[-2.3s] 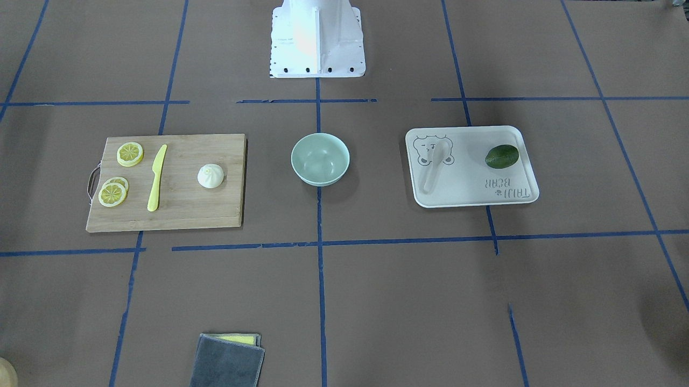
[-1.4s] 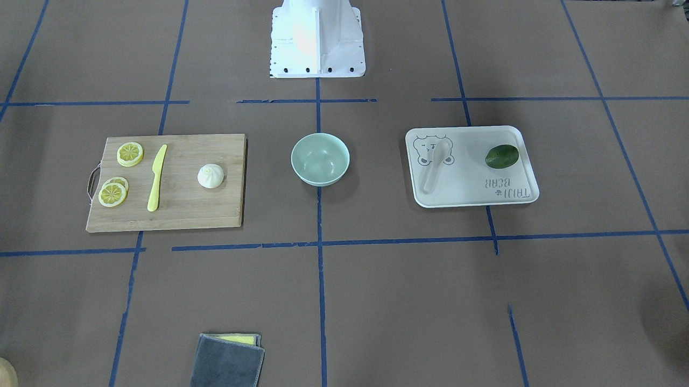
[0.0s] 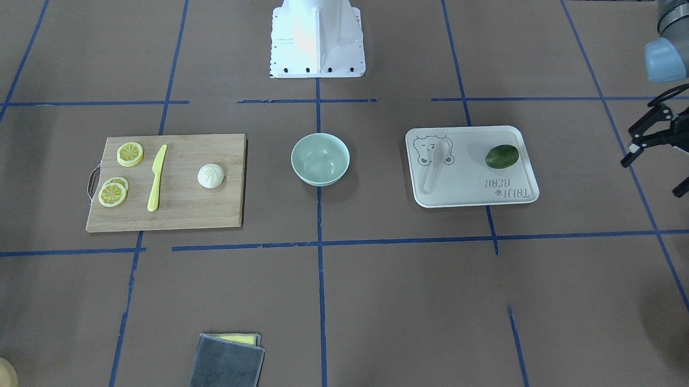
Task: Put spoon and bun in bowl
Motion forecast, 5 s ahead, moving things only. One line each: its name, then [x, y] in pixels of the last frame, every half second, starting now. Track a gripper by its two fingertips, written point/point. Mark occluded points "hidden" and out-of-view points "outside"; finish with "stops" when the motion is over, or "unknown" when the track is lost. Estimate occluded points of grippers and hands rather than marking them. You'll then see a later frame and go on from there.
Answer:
white spoon: [435, 167] [435, 167] [435, 167] [435, 167] [435, 167] [435, 167] [435, 167] [435, 167] [434, 167] [426, 169] [383, 179]
robot's left gripper: [676, 193]/[627, 166] [565, 191]/[526, 164] [497, 183]/[459, 165] [470, 181]/[435, 165] [458, 182]/[427, 167] [450, 180]/[425, 169] [444, 179]/[424, 170] [442, 179]/[424, 171] [437, 178]/[431, 175] [428, 176]/[422, 174] [388, 185]/[381, 185]

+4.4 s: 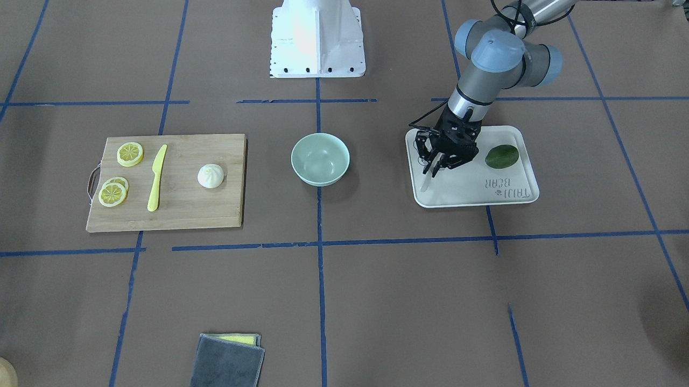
white spoon: [433, 168] [391, 177] [362, 179] [342, 176] [325, 173] stops
robot's left gripper: [431, 175]/[425, 173] [398, 186]/[391, 185] [343, 173]/[336, 174] [328, 165]/[322, 166] [342, 161]/[314, 162] [429, 185]/[387, 176] [567, 207]/[519, 191] outside/[655, 170] outside outside outside
robot's right gripper: outside outside outside outside outside outside outside [3, 168]/outside [117, 158]/[74, 176] [210, 163]/[169, 174] [236, 177]/[200, 185]

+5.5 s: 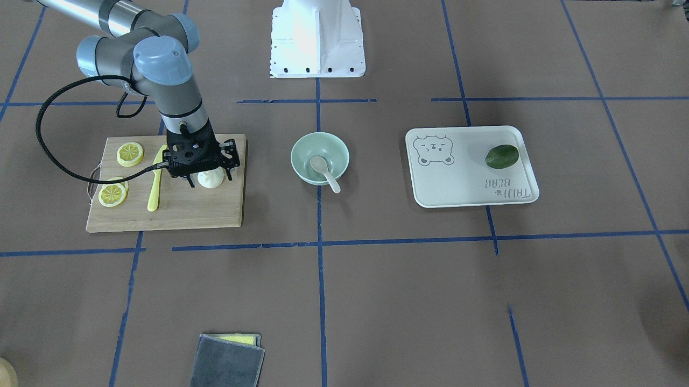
white bun: [211, 175] [214, 173] [216, 171] [245, 161] [295, 145] [313, 147] [318, 153] stops
robot's right gripper: [228, 179]/[194, 185] [221, 180]/[193, 184] [211, 179]/[208, 179] [246, 166]/[242, 166] [306, 149]/[303, 149] [320, 148]/[304, 148] [323, 146]/[284, 146] [219, 187]/[170, 194] [41, 225]/outside outside outside

